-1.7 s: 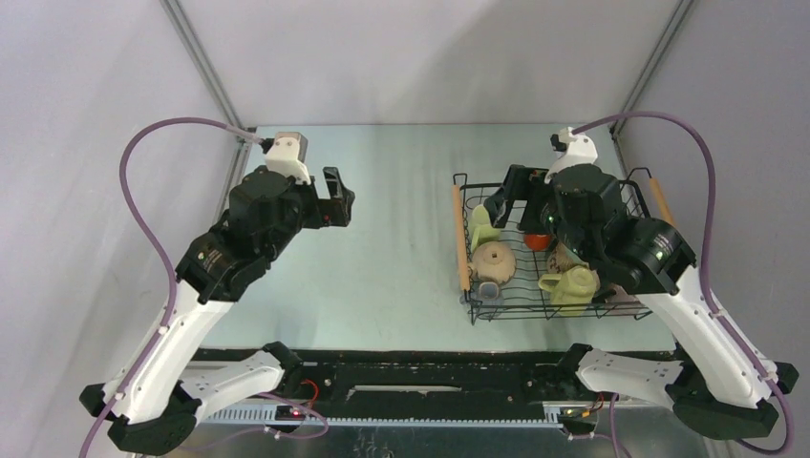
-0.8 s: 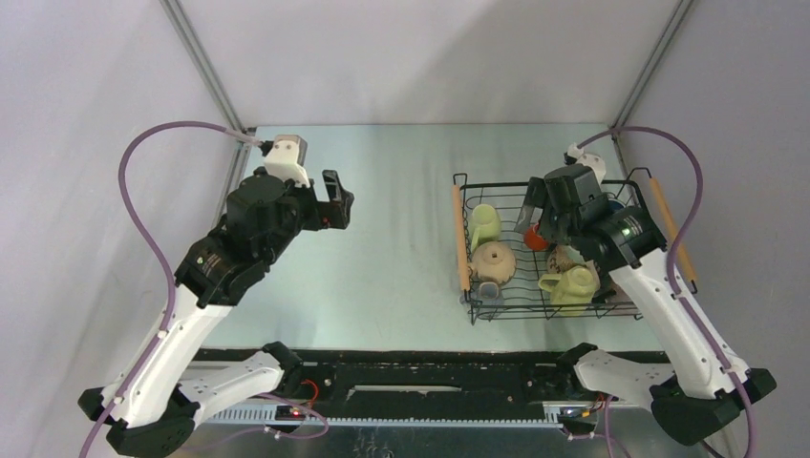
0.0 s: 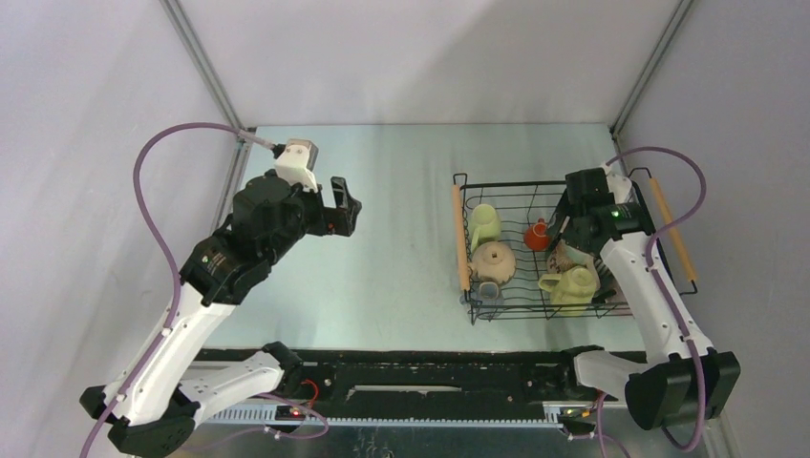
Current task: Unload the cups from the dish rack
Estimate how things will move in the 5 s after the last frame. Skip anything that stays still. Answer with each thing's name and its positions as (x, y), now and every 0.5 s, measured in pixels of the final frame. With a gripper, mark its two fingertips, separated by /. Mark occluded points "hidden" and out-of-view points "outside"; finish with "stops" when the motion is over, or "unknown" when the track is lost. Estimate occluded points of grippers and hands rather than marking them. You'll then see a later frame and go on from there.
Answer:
cream mug with red floral pattern: (572, 257) (572, 257) (572, 257) (572, 257) (572, 257) (572, 254) (573, 248) (557, 231) (535, 210) (513, 190) (480, 180)
robot's left gripper: (317, 196)/(358, 202) (325, 198)/(366, 205) (333, 203)/(372, 211) (338, 205)/(376, 213) (344, 207)/(382, 216) (347, 210)/(384, 218) (356, 214)/(391, 223) (380, 212)/(412, 217) (413, 204)/(441, 205) (431, 197)/(451, 194) (439, 187)/(452, 183)
robot's right gripper: (561, 235)/(599, 252) (567, 233)/(603, 252) (562, 238)/(597, 255) (563, 241)/(595, 256) (562, 244)/(595, 259) (565, 237)/(598, 252) (568, 228)/(602, 244) (568, 219)/(603, 234) (553, 198)/(591, 211) (509, 167)/(545, 179) (474, 157)/(505, 170)

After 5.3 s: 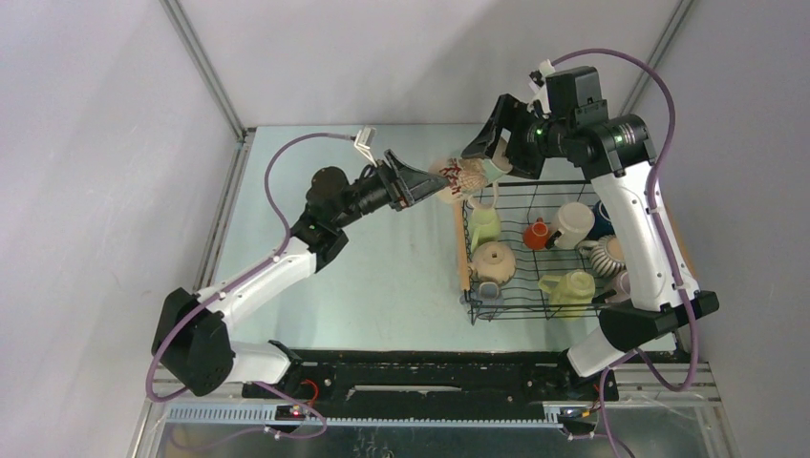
cream mug with red floral pattern: (467, 176) (453, 167) (445, 171) (442, 177) (439, 182) (437, 185) (439, 183) (438, 181) (439, 182) (437, 181) (430, 177)
robot's left gripper: (437, 185)/(448, 180) (439, 172)/(440, 171) (439, 170)/(439, 170) (440, 175)/(440, 175) (432, 175)/(432, 175) (432, 177)/(432, 176) (429, 178)/(429, 174) (428, 178)/(428, 178) (427, 177)/(427, 177) (426, 175)/(426, 174) (419, 168)/(419, 168)
robot's right gripper: (467, 154)/(496, 168) (457, 140)/(479, 158) (452, 143)/(466, 162) (453, 150)/(464, 170) (443, 157)/(456, 177) (444, 160)/(456, 178) (449, 156)/(460, 177) (450, 154)/(459, 175) (449, 156)/(462, 178) (451, 157)/(465, 179) (463, 156)/(476, 177)

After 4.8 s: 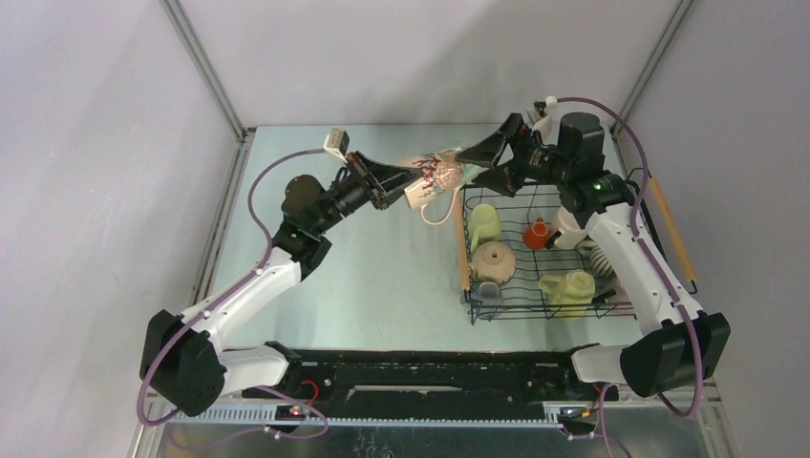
cream mug with red floral pattern: (434, 178) (423, 173) (384, 179) (345, 185) (306, 191) stops
robot's left gripper: (422, 170)/(422, 170) (409, 166)/(409, 166) (358, 167)/(359, 167) (332, 172)/(333, 172) (319, 179)/(319, 179) (318, 193)/(319, 193) (320, 194)/(320, 194) (310, 192)/(327, 190) (299, 179)/(333, 174) (342, 207)/(378, 211) (377, 239)/(408, 252)
robot's right gripper: (459, 156)/(473, 177) (466, 156)/(481, 176) (477, 169)/(497, 184) (481, 187)/(506, 197) (478, 198)/(504, 205) (475, 201)/(503, 207) (475, 201)/(502, 208) (478, 201)/(507, 208) (483, 205)/(514, 212) (508, 212)/(543, 226) (537, 224)/(558, 241)

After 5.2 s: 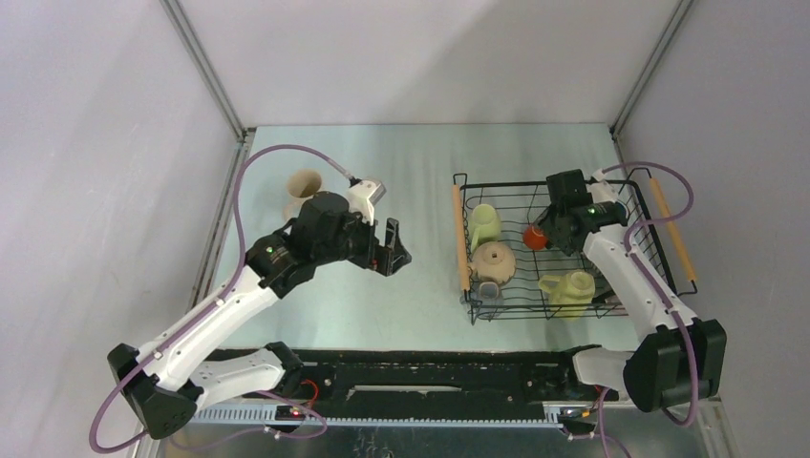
white ribbed mug with black handle: hidden hidden (572, 225) hidden hidden hidden hidden hidden hidden hidden (549, 186)
robot's left gripper: (379, 243)/(410, 256) (384, 243)/(414, 257) (381, 246)/(410, 260) (380, 247)/(409, 262) (380, 247)/(409, 262) (380, 247)/(410, 262) (380, 247)/(410, 263) (381, 248)/(410, 263) (381, 248)/(411, 263) (384, 250)/(413, 263) (404, 230)/(430, 236)
robot's right gripper: (544, 229)/(562, 244) (556, 226)/(568, 239) (553, 228)/(562, 237) (555, 236)/(562, 243) (556, 238)/(561, 243) (556, 240)/(561, 243) (558, 244)/(562, 247) (561, 242)/(565, 245) (566, 238)/(570, 241) (567, 220)/(571, 223) (545, 207)/(551, 210)

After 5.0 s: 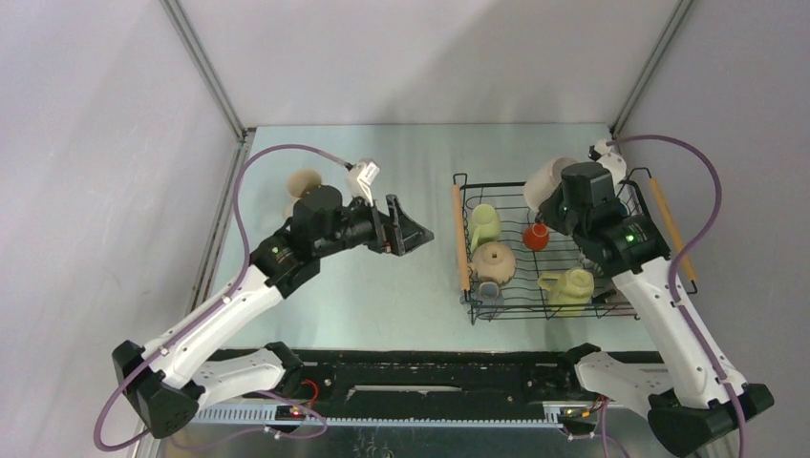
white ribbed mug with black handle: (549, 186) (506, 168) (471, 157) (450, 152) (442, 154) (436, 157) (431, 164) (425, 174) (402, 199) (364, 205) (354, 206)
robot's left gripper: (406, 228)/(431, 233) (421, 194)/(434, 189) (428, 172)/(429, 163) (431, 161)/(422, 151) (427, 156)/(411, 148) (424, 159)/(421, 157) (423, 164)/(423, 163) (423, 170)/(423, 169) (408, 197)/(409, 197) (379, 202)/(381, 202) (370, 201)/(371, 201)
robot's right gripper: (544, 206)/(549, 209) (502, 188)/(507, 190) (467, 180)/(471, 182) (450, 176)/(454, 177) (438, 177)/(440, 178) (437, 183)/(439, 183) (436, 189)/(439, 190) (434, 189)/(454, 187) (459, 191)/(485, 190) (476, 197)/(505, 195) (484, 208)/(514, 206)

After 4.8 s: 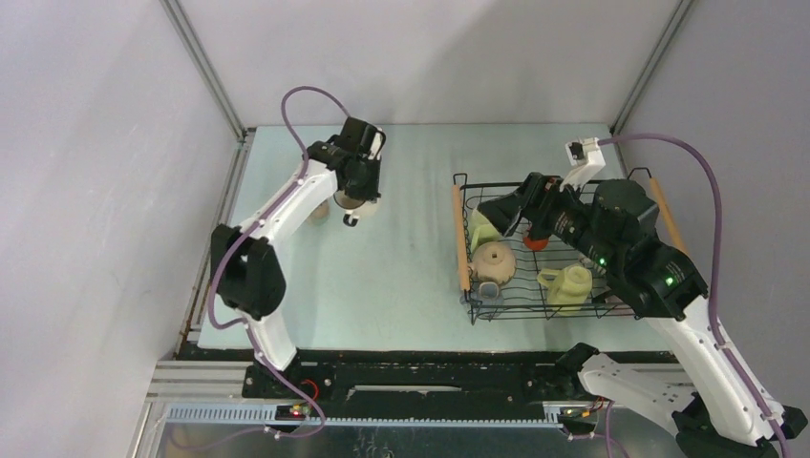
robot's left gripper: (372, 199)/(374, 199) (363, 211)/(365, 211) (364, 206)/(365, 206) (360, 203)/(368, 204) (354, 194)/(376, 197) (350, 166)/(386, 170) (356, 186)/(392, 195) (363, 207)/(395, 220) (373, 213)/(403, 227) (377, 214)/(406, 228) (380, 216)/(408, 230)
robot's right gripper: (480, 204)/(510, 203) (481, 211)/(512, 209) (475, 215)/(506, 213) (475, 218)/(507, 216) (474, 221)/(507, 220) (481, 217)/(516, 218) (500, 220)/(539, 226) (520, 222)/(556, 236) (526, 219)/(557, 233) (529, 224)/(554, 234) (527, 228)/(550, 237)

